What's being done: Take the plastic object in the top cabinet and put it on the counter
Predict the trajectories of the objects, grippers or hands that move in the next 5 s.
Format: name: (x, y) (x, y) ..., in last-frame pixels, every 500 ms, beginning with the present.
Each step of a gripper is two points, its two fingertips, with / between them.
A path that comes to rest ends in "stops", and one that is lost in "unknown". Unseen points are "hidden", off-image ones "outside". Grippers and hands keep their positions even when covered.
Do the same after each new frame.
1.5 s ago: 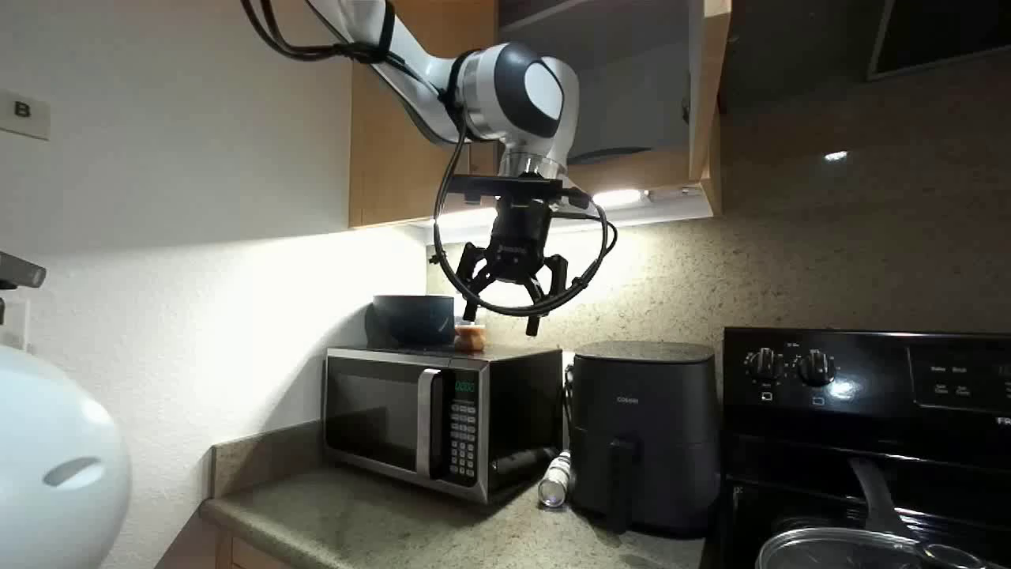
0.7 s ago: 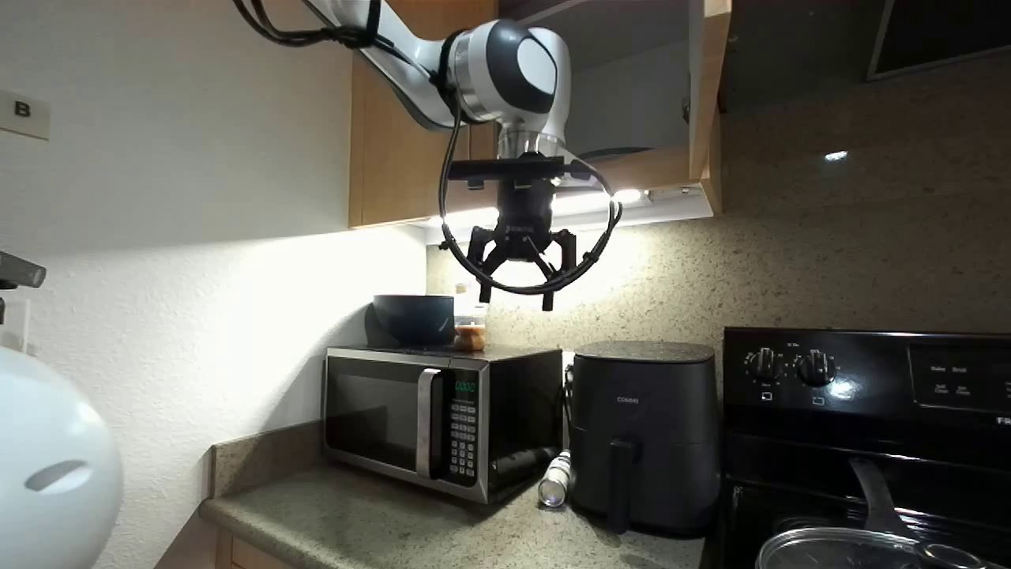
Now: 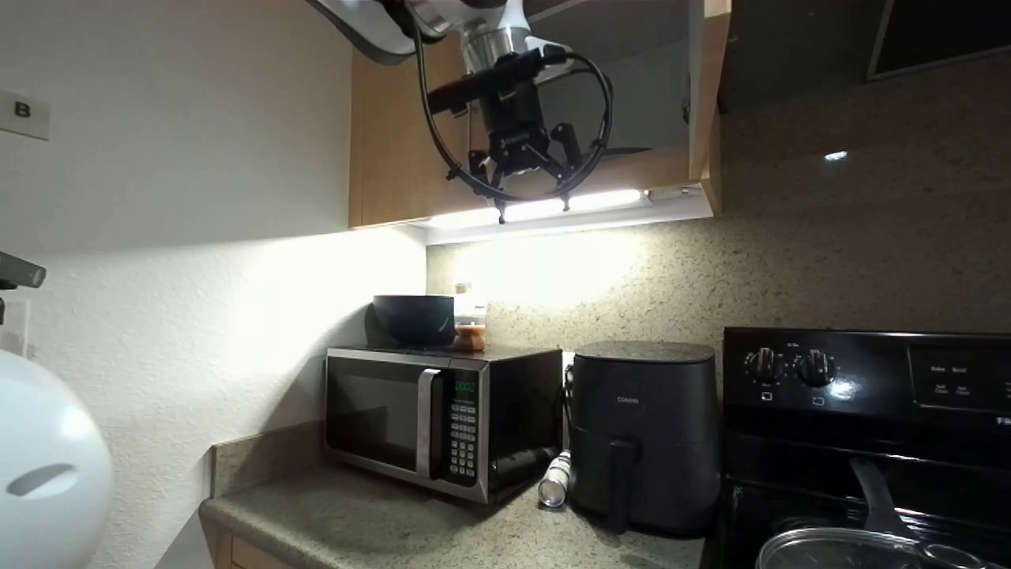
gripper: (566, 211)/(509, 223) (580, 200)/(526, 212) (608, 140)/(559, 154) (603, 137)/(554, 148) (610, 120)/(564, 128) (601, 128)/(557, 129) (602, 125)/(564, 121) (565, 147)/(535, 127) (559, 163)/(534, 139) (575, 172)/(550, 149) (592, 159)/(566, 136)

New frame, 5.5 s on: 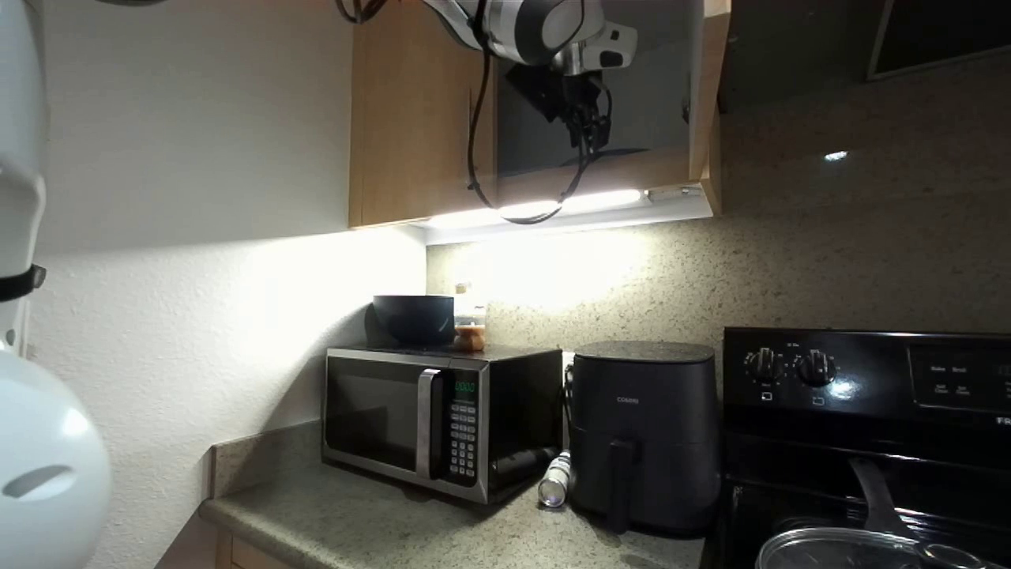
gripper: (593, 160)/(577, 145) (595, 166)/(584, 156) (590, 159)/(589, 158) (585, 159)/(580, 154) (590, 129)/(568, 116) (607, 115)/(571, 104) (597, 126)/(558, 119) (601, 138)/(561, 133) (609, 148)/(571, 142) (612, 159)/(574, 154) (605, 121)/(566, 119)

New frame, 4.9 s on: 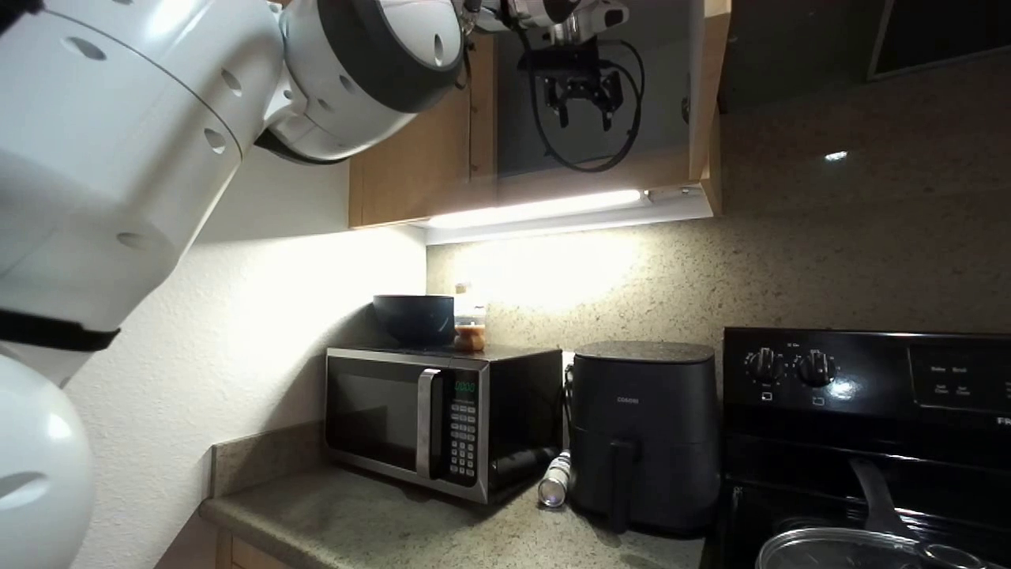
gripper: (607, 128)/(568, 125) (598, 158)/(560, 151) (598, 171)/(559, 163) (591, 140)/(552, 133) (593, 162)/(555, 155) (594, 163)/(556, 158) (572, 157)/(532, 151) (567, 155)/(526, 150) (566, 155)/(526, 150) (567, 155)/(526, 150) (589, 152)/(546, 158)

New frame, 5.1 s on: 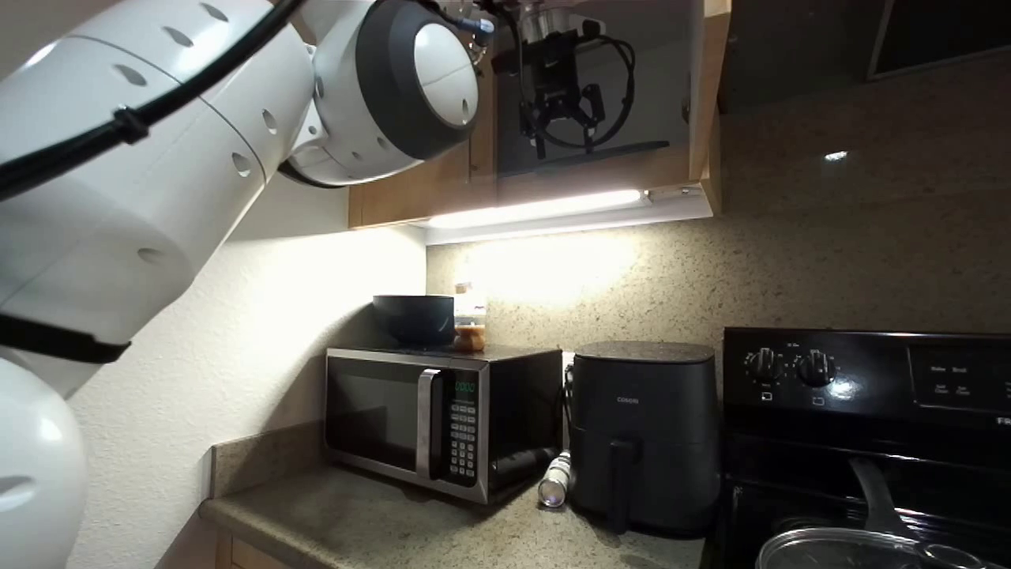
gripper: (589, 151)/(546, 158) (592, 148)/(549, 156) (634, 113)/(587, 129) (624, 107)/(578, 117) (621, 83)/(576, 97) (616, 53)/(572, 70) (579, 84)/(539, 83) (565, 96)/(527, 91) (551, 107)/(515, 100) (516, 117)/(486, 109) (509, 117)/(482, 110)

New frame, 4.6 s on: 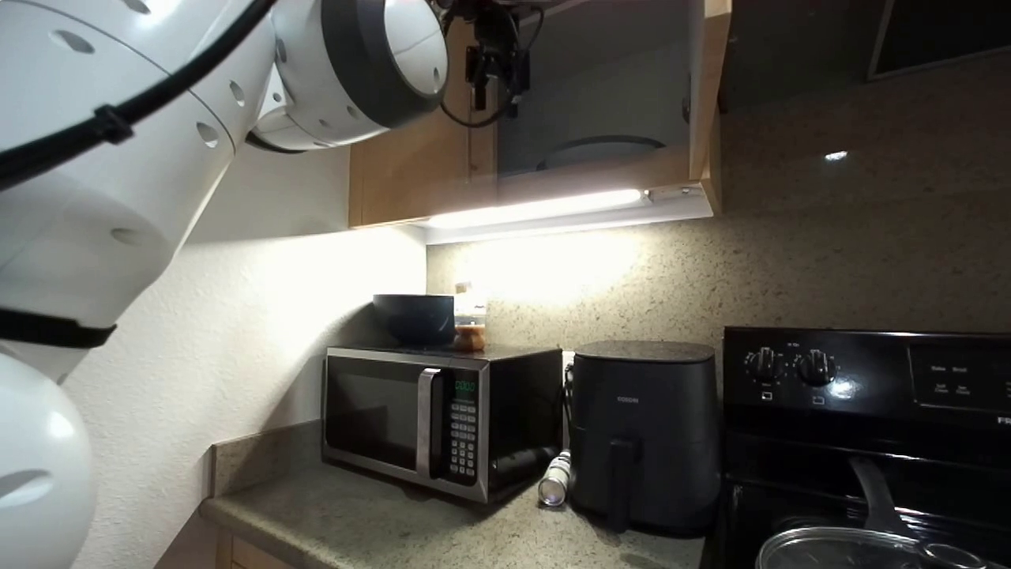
gripper: (511, 117)/(483, 110) (509, 117)/(483, 111) (518, 116)/(502, 109) (518, 116)/(509, 108) (530, 125)/(525, 117) (534, 142)/(537, 134) (520, 134)/(526, 126) (526, 140)/(537, 135) (539, 143)/(561, 145) (547, 137)/(569, 133) (544, 140)/(565, 134)

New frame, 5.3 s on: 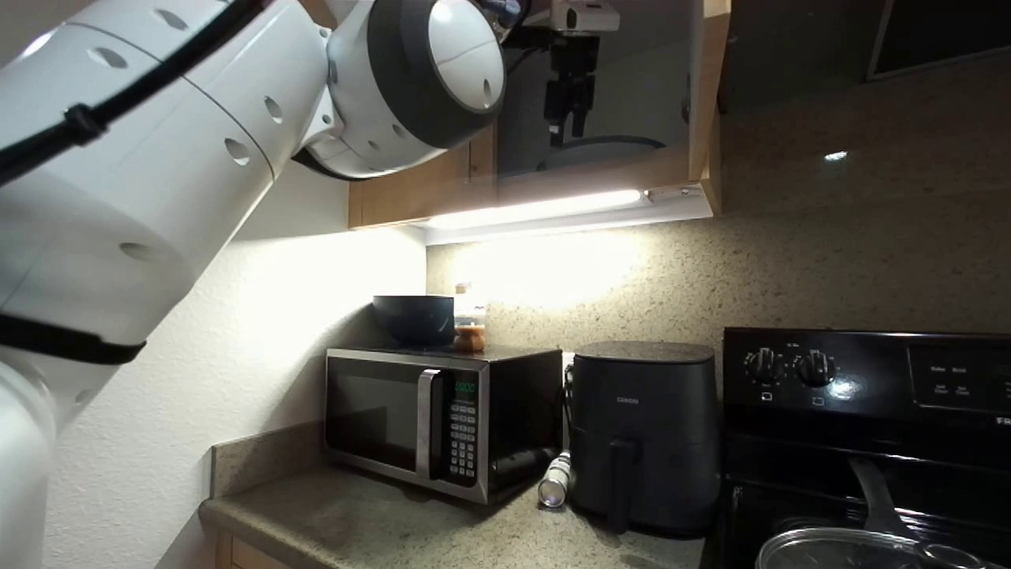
clear plastic lid with dark rim: (602, 160) (603, 160) (606, 156) (610, 152) (599, 128) (581, 94) (559, 108) (532, 101) (514, 77) (492, 116) (492, 155)
gripper: (558, 146)/(579, 137) (565, 159)/(585, 148) (570, 162)/(583, 154) (576, 141)/(581, 137) (573, 106)/(574, 104) (552, 58)/(552, 57) (544, 69)/(545, 68) (498, 74)/(498, 73) (475, 42)/(476, 42) (452, 76)/(452, 76) (484, 132)/(485, 132)

